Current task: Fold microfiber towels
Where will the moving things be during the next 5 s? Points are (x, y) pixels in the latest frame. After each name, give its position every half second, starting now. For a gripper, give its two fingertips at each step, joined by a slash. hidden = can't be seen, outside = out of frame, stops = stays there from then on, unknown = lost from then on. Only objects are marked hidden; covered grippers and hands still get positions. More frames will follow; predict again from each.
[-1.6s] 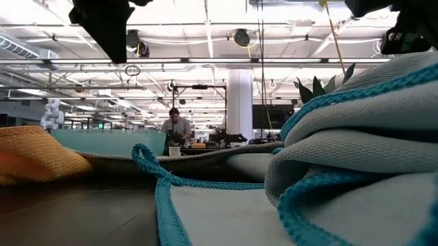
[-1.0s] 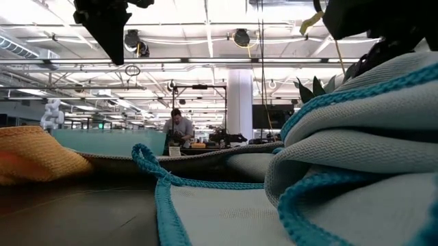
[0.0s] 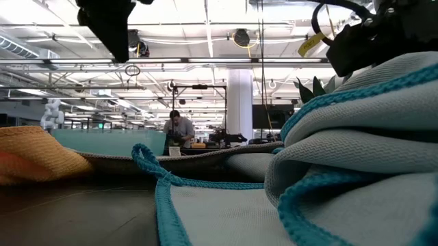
robot's left gripper: (123, 63)/(125, 62) (73, 86)/(73, 82) outside (9, 141)/(15, 134) outside/(1, 146) (29, 153)/(36, 144) (9, 147)/(14, 137) (26, 157)/(41, 133) (27, 160)/(49, 129) (44, 157)/(60, 135) (46, 146)/(47, 145)

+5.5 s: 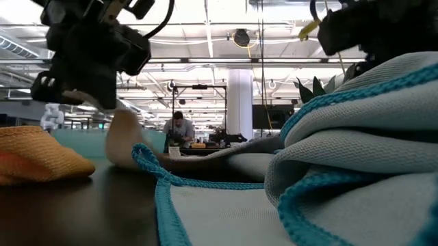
beige waffle-weave towel: (229, 146) (227, 130) (226, 137) (226, 143) (226, 147) (225, 154) (224, 157) (222, 158) (214, 158) (212, 148) (211, 155)
robot's left gripper: (106, 111)/(106, 111) (128, 92)/(128, 92) (141, 104)/(141, 104) (147, 126)/(147, 126) (147, 127)/(148, 127) (148, 127)/(155, 125) (167, 119)/(174, 115) (154, 162)/(155, 162) (124, 161)/(125, 161) (147, 102)/(147, 102) (116, 147)/(117, 147)
robot's right gripper: (410, 111)/(410, 111) (344, 108)/(344, 108) (323, 115)/(323, 115) (322, 117)/(322, 117) (323, 130)/(323, 129) (323, 133)/(322, 130) (301, 105)/(303, 108) (283, 69)/(283, 69) (284, 64)/(284, 64) (298, 49)/(298, 49) (300, 48)/(300, 48)

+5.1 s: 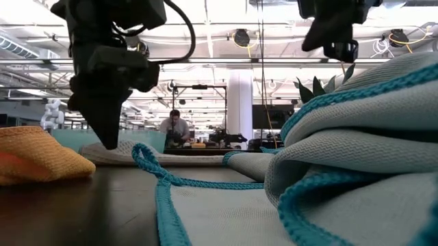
robot's left gripper: (112, 148)/(112, 148) (99, 127)/(101, 127) (100, 133)/(104, 136) (102, 135)/(101, 138) (107, 142)/(105, 146) (116, 147)/(113, 151) (108, 158)/(104, 162) (105, 161)/(105, 161) (108, 146)/(108, 146) (111, 138)/(111, 138) (109, 136)/(108, 138)
robot's right gripper: (305, 49)/(305, 49) (309, 55)/(310, 55) (303, 55)/(303, 56) (302, 54)/(302, 54) (302, 54)/(302, 54) (298, 55)/(298, 55) (295, 52)/(295, 52) (294, 51)/(295, 52) (294, 51)/(294, 52) (292, 53)/(292, 53) (299, 54)/(300, 58)

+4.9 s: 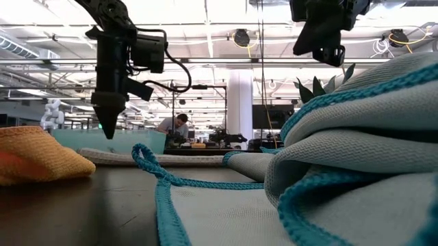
beige waffle-weave towel: (211, 159) (211, 159) (211, 159) (211, 159) (211, 159) (211, 159) (211, 159) (216, 159) (220, 159) (218, 158) (209, 152)
robot's left gripper: (110, 137)/(110, 138) (146, 126)/(153, 123) (131, 128)/(142, 125) (112, 128)/(123, 128) (118, 128)/(129, 127) (117, 128)/(128, 127) (110, 140)/(122, 138) (107, 161)/(119, 159) (119, 169)/(132, 167) (112, 122)/(124, 116) (93, 91)/(105, 83)
robot's right gripper: (296, 51)/(296, 53) (325, 71)/(332, 82) (339, 124)/(349, 135) (359, 141)/(371, 150) (339, 149)/(350, 156) (322, 157)/(332, 165) (325, 162)/(326, 162) (326, 134)/(326, 134) (333, 143)/(333, 143) (313, 128)/(313, 128) (249, 110)/(249, 110)

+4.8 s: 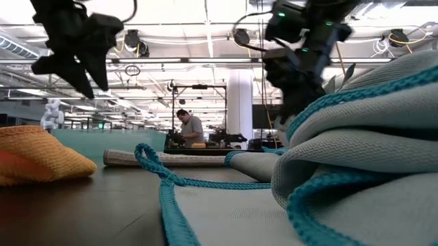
beige waffle-weave towel: (214, 155) (203, 147) (174, 143) (164, 151) (156, 156) (156, 156) (156, 156) (156, 156) (152, 155) (148, 153) (148, 152)
robot's left gripper: (94, 99)/(107, 92) (87, 93)/(99, 86) (84, 94)/(95, 88) (83, 94)/(95, 88) (81, 95)/(92, 89) (88, 130)/(99, 129) (101, 143)/(118, 141) (96, 157)/(114, 157) (104, 164)/(117, 164) (122, 147)/(124, 147) (132, 139)/(134, 139)
robot's right gripper: (282, 124)/(282, 124) (204, 101)/(204, 101) (145, 91)/(145, 91) (126, 74)/(132, 86) (170, 107)/(178, 118) (190, 42)/(194, 55) outside outside outside stops

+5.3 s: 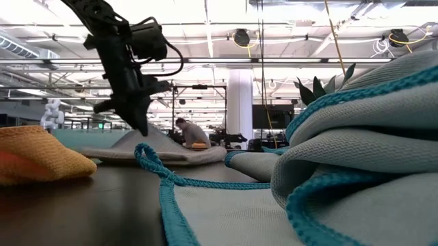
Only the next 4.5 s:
beige waffle-weave towel: (152, 151) (161, 156) (161, 156) (161, 156) (161, 156) (165, 156) (187, 155) (220, 153) (232, 153) (237, 153)
robot's left gripper: (146, 136)/(147, 136) (161, 130)/(170, 127) (151, 132)/(161, 127) (138, 132)/(147, 127) (143, 108)/(152, 101) (141, 97)/(151, 90) stops
robot's right gripper: outside outside (243, 34)/(246, 45) (206, 112)/(209, 117) (204, 136)/(204, 136) (213, 159)/(213, 159) (239, 165)/(239, 165) (261, 148)/(261, 148) (259, 137)/(259, 137) (276, 158)/(276, 158)

